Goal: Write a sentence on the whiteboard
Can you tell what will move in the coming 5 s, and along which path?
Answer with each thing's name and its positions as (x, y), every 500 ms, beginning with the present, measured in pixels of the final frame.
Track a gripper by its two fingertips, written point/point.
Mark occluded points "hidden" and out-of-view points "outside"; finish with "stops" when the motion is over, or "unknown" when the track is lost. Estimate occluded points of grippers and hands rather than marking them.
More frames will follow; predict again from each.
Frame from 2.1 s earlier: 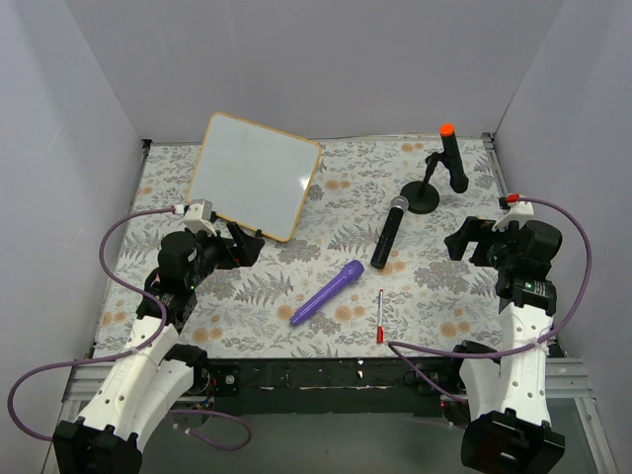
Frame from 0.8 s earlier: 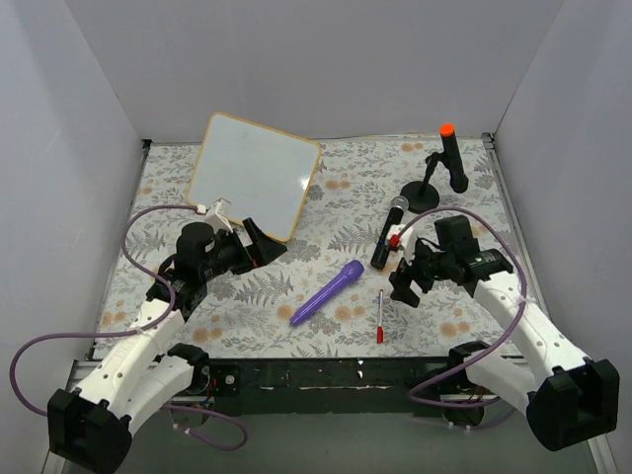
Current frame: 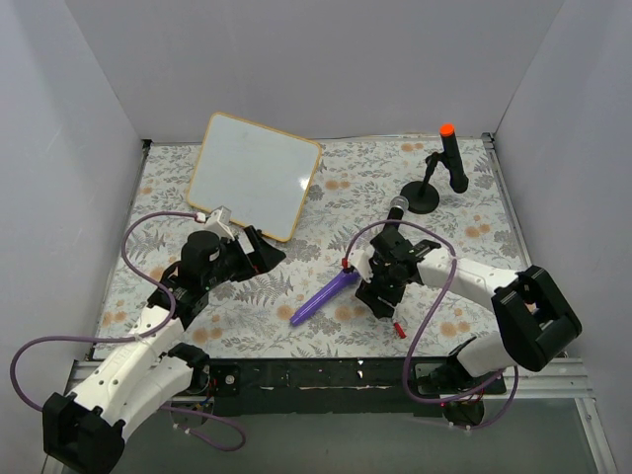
white marker pen: (388, 312) (388, 313) (398, 313) (402, 307) (389, 292) (376, 283) (374, 286) (362, 288) (351, 292) (355, 299) (359, 301)
red marker cap: (399, 330) (402, 330) (415, 324) (424, 312) (410, 296) (397, 287) (395, 290) (383, 289) (372, 292) (377, 301) (380, 305)
robot's left gripper: (259, 263)/(284, 254) (257, 265)/(283, 258) (267, 272)/(290, 267) (285, 280)/(303, 277) (317, 289)/(332, 286) (350, 290)/(363, 288) (363, 286)/(369, 287) (353, 290)/(356, 291) (346, 295)/(348, 297) (350, 298)/(352, 301) (343, 281)/(357, 301)
robot's right gripper: (376, 317)/(383, 297) (381, 311)/(383, 301) (395, 314)/(397, 304) (402, 308)/(402, 308) (381, 288)/(381, 288) (371, 285)/(371, 285) (371, 287)/(371, 287) (374, 300)/(372, 276) (370, 310)/(364, 288) (363, 303)/(363, 303) (364, 304)/(364, 304)

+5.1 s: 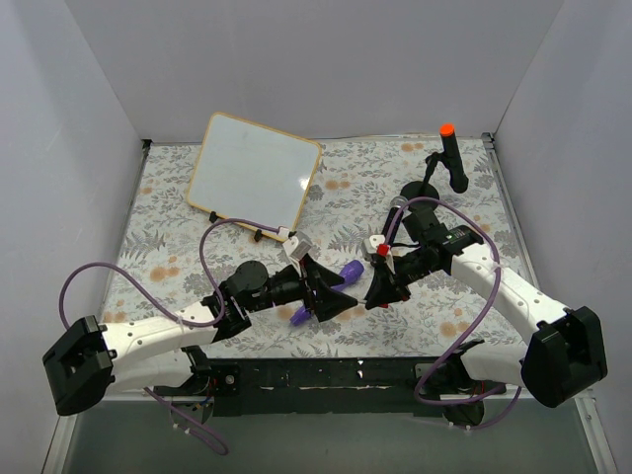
white marker pen: (359, 301) (359, 299) (359, 298) (358, 297) (351, 296) (351, 288) (354, 285) (354, 287) (339, 280) (322, 272) (311, 270)
red marker cap: (380, 305) (380, 303) (380, 302) (379, 301) (373, 298) (373, 292) (375, 289) (376, 293) (376, 294) (378, 293) (386, 290)
robot's left gripper: (345, 280)/(357, 300) (354, 291)/(362, 301) (357, 292)/(362, 298) (359, 293)/(361, 295) (347, 293)/(348, 295) (349, 284)/(351, 286) (353, 279)/(355, 279) (354, 282)/(356, 282) (333, 273)/(334, 273) (318, 268)/(319, 269) (302, 265)/(305, 265)
robot's right gripper: (364, 304)/(364, 304) (363, 300)/(363, 300) (362, 299)/(362, 299) (363, 300)/(363, 300) (371, 303)/(367, 286) (370, 305)/(366, 289) (368, 297)/(367, 286) (368, 293)/(368, 293) (370, 297)/(370, 297) (373, 294)/(373, 294) (388, 287)/(388, 287)

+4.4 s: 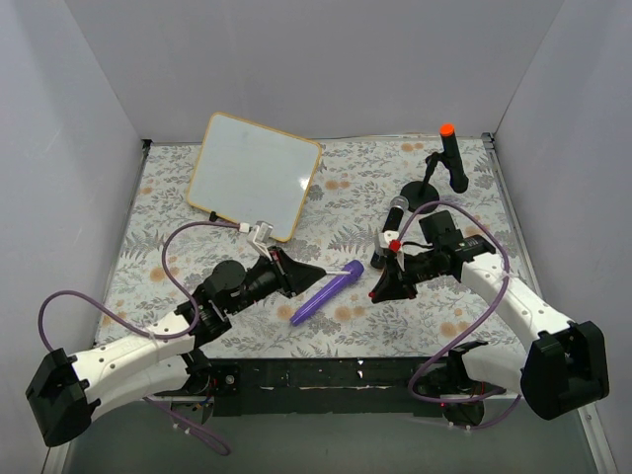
white marker pen: (324, 273) (314, 271) (303, 269) (294, 268) (294, 268) (286, 261) (249, 226) (253, 224) (249, 221) stops
red marker cap: (376, 294) (384, 290) (393, 287) (400, 284) stops
robot's left gripper: (322, 269)/(324, 269) (305, 266)/(307, 266) (295, 265)/(297, 265) (292, 264)/(295, 265) (292, 264)/(295, 265) (288, 263)/(291, 263) (250, 224)/(252, 224) (251, 222)/(252, 222) (246, 220)/(248, 219) stops
robot's right gripper: (371, 296)/(371, 296) (384, 286)/(384, 286) (395, 283)/(395, 283) (396, 284)/(399, 280) (396, 285)/(401, 278) (394, 286)/(399, 278) (384, 264)/(390, 252) (337, 238)/(342, 231) (300, 210)/(308, 209) (287, 200)/(292, 201) (289, 206)/(289, 206)

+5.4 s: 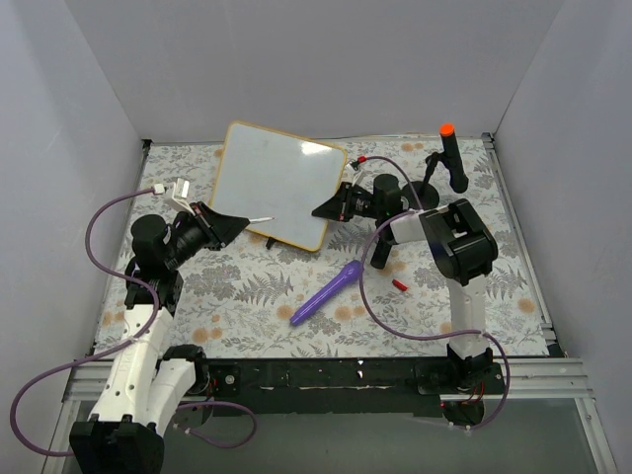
white marker pen: (250, 221) (251, 222) (251, 221) (252, 220) (252, 220) (252, 220) (252, 220) (252, 218) (252, 217) (253, 215) (251, 208)
robot's left gripper: (246, 219)/(248, 219) (247, 221)/(249, 221) (247, 218)/(249, 218) (248, 218)/(250, 218) (248, 218)/(250, 218) (248, 218)/(250, 217) (249, 218)/(250, 217) (249, 215)/(250, 215) (249, 214)/(251, 214) (249, 213)/(251, 213) (246, 205)/(248, 205)
robot's right gripper: (313, 213)/(313, 213) (320, 212)/(320, 212) (321, 211)/(321, 211) (319, 209)/(319, 209) (316, 211)/(316, 210) (315, 213)/(318, 211) (319, 196)/(323, 195) (315, 182)/(318, 181) (313, 184)/(314, 184) (312, 183)/(312, 183) (311, 165)/(311, 165)

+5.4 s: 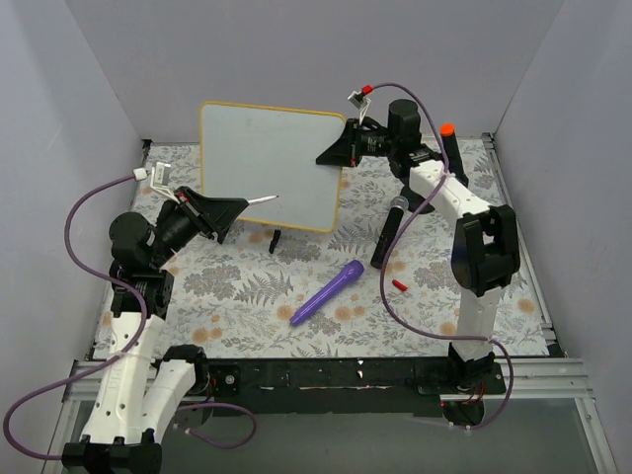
yellow-framed whiteboard: (272, 166) (321, 170) (357, 197) (367, 207) stops
white marker pen: (250, 202) (252, 202) (257, 215) (263, 228) (266, 232) (267, 233) (268, 234) (272, 234) (280, 234) stops
robot's left gripper: (245, 200)/(247, 200) (246, 201)/(248, 201) (252, 213)/(253, 214) (258, 227)/(259, 227) (261, 228)/(262, 229) (262, 230)/(263, 231) (263, 231)/(264, 232) (265, 231)/(266, 232) (283, 231)/(285, 232) (277, 230)/(279, 230) (276, 230)/(278, 230)
robot's right gripper: (317, 159)/(317, 159) (373, 164)/(373, 164) (404, 204)/(404, 204) (411, 213)/(411, 213) stops

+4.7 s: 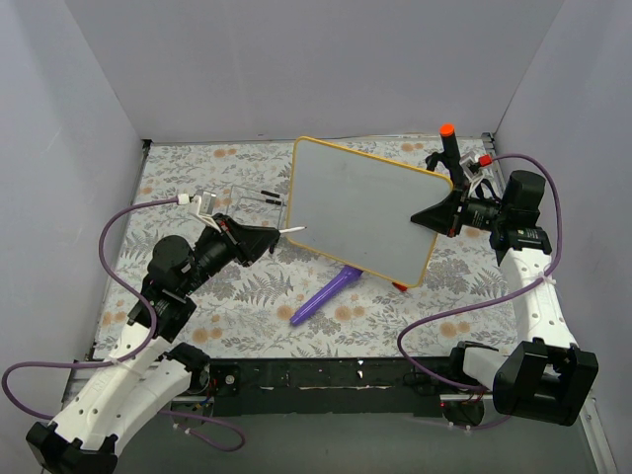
white marker pen: (279, 232) (279, 233) (279, 233) (278, 235) (278, 236) (278, 234) (279, 233) (287, 228) (290, 219) (290, 201) (278, 178)
robot's left gripper: (276, 229)/(278, 230) (276, 230)/(278, 231) (275, 230)/(277, 231) (275, 232)/(277, 233) (275, 233)/(277, 233) (274, 232)/(276, 232) (274, 231)/(276, 232) (282, 226)/(284, 226) (285, 217)/(287, 218) (285, 199)/(287, 199) (274, 176)/(276, 177)

